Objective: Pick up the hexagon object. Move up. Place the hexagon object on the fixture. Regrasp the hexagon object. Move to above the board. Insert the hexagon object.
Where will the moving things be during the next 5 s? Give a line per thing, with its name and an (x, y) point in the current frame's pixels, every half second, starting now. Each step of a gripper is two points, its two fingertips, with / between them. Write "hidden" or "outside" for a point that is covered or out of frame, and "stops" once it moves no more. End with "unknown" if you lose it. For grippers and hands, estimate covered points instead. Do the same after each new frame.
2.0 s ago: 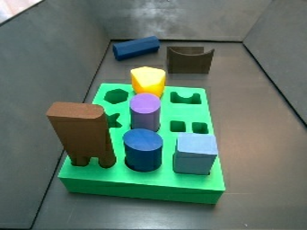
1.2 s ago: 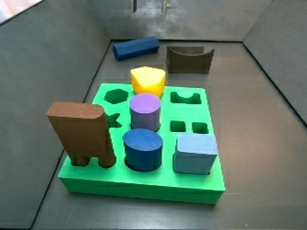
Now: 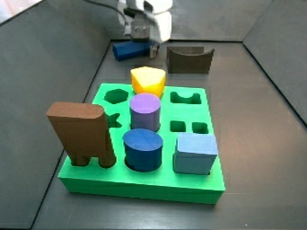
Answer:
dark blue hexagonal prism: (136, 48) (138, 51) (138, 51) (138, 49) (138, 41) (138, 27) (138, 7) (135, 0) (148, 4) (167, 7) (185, 3)
gripper: (153, 57)/(136, 49) (149, 56)/(140, 51) (149, 54)/(142, 50) (149, 55)/(142, 51) (149, 46)/(142, 43) (150, 33)/(142, 29) (150, 14)/(142, 11) outside (166, 9)/(153, 7) (179, 10)/(164, 9) (190, 8)/(176, 8)

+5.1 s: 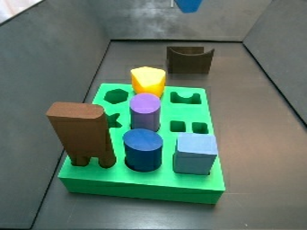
dark blue hexagonal prism: (188, 2) (193, 1) (194, 7) (195, 16) (194, 34) (194, 43) stops
gripper: (193, 7)/(178, 8) (203, 7)/(188, 8) (204, 6)/(189, 7) (200, 27)/(186, 27) (198, 53)/(185, 52) (207, 54)/(179, 53) (212, 31)/(181, 31) (219, 14)/(186, 12) outside outside outside

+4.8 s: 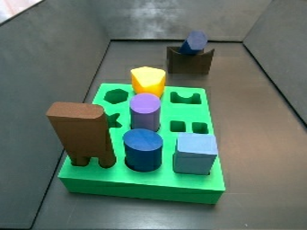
dark blue hexagonal prism: (193, 43) (193, 43) (193, 43) (193, 43) (193, 43) (193, 43) (193, 43) (192, 41) (193, 24) hidden hidden
gripper: outside outside outside outside outside (217, 8)/(183, 8) (212, 34)/(181, 35) (201, 48)/(188, 49) (203, 25)/(188, 26) outside/(192, 0) outside

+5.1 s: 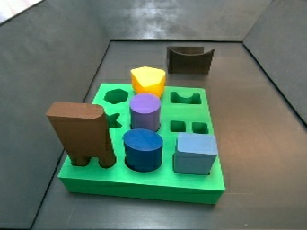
dark blue hexagonal prism: hidden (158, 0) (155, 2) (149, 5) (142, 7) (132, 16) (122, 30) (113, 44) (111, 60) (107, 61) (108, 65)
gripper: outside outside outside outside outside outside (130, 14)/(107, 9) (119, 31)/(99, 26) (119, 51)/(102, 45) (116, 52)/(100, 45) (114, 58)/(98, 50)

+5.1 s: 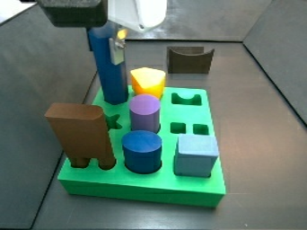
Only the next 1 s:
dark blue hexagonal prism: (109, 66) (114, 64) (116, 64)
green shape board: (143, 144) (138, 142) (134, 137)
brown two-legged block: (82, 135) (74, 127) (69, 118)
dark blue oval peg: (142, 152) (131, 148) (123, 142)
light blue rectangular block: (196, 156) (183, 157) (172, 152)
purple cylinder: (144, 114) (141, 113) (136, 108)
gripper: (116, 60)/(101, 52) (120, 58)/(108, 50) (122, 60)/(110, 52)

